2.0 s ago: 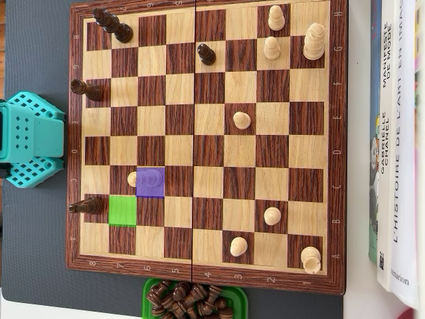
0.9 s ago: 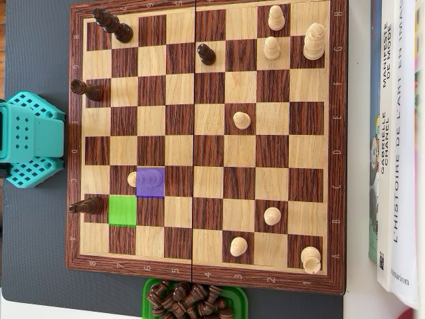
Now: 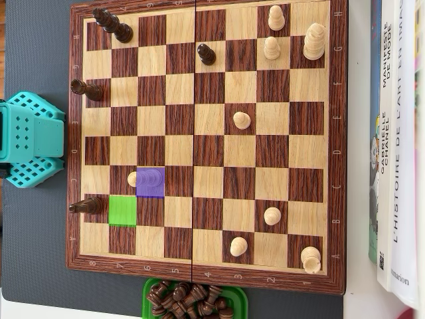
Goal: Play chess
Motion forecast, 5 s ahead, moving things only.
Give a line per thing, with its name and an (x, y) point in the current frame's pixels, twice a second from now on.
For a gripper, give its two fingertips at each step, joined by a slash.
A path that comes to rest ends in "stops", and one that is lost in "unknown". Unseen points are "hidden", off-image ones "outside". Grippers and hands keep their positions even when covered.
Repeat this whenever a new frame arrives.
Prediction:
gripper: outside outside outside outside (100, 136)/(97, 171) (127, 167)/(123, 189) (120, 173)/(115, 193) (132, 171)/(127, 190) (134, 163)/(130, 182) (137, 165)/(133, 183) (139, 167)/(134, 185)

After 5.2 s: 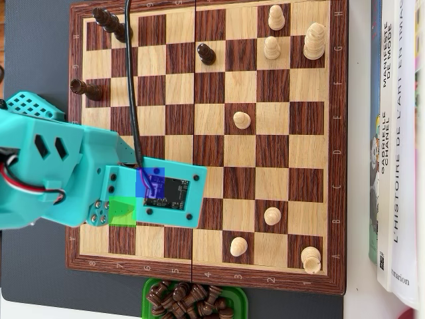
white chess queen: hidden hidden hidden hidden hidden hidden (124, 197) (115, 207) (110, 212) stops
gripper: (145, 170)/(140, 188) (146, 171)/(142, 188) (146, 171)/(142, 188) (145, 171)/(144, 177) (145, 171)/(144, 177) (137, 174)/(135, 180) (125, 193)/(123, 199) (112, 207)/(109, 213) stops

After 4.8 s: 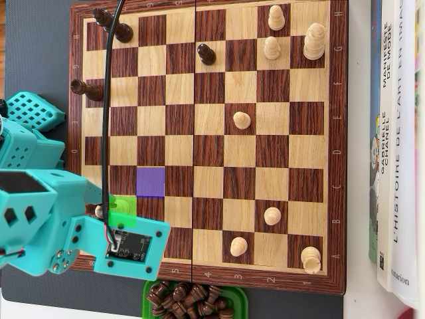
gripper: (113, 205)/(111, 211) (113, 206)/(111, 213) (114, 205)/(109, 217) (114, 211)/(110, 223) (111, 225)/(106, 239) (93, 218)/(87, 235) (88, 180)/(83, 200) (90, 144)/(85, 170) (23, 133)/(15, 163) outside outside

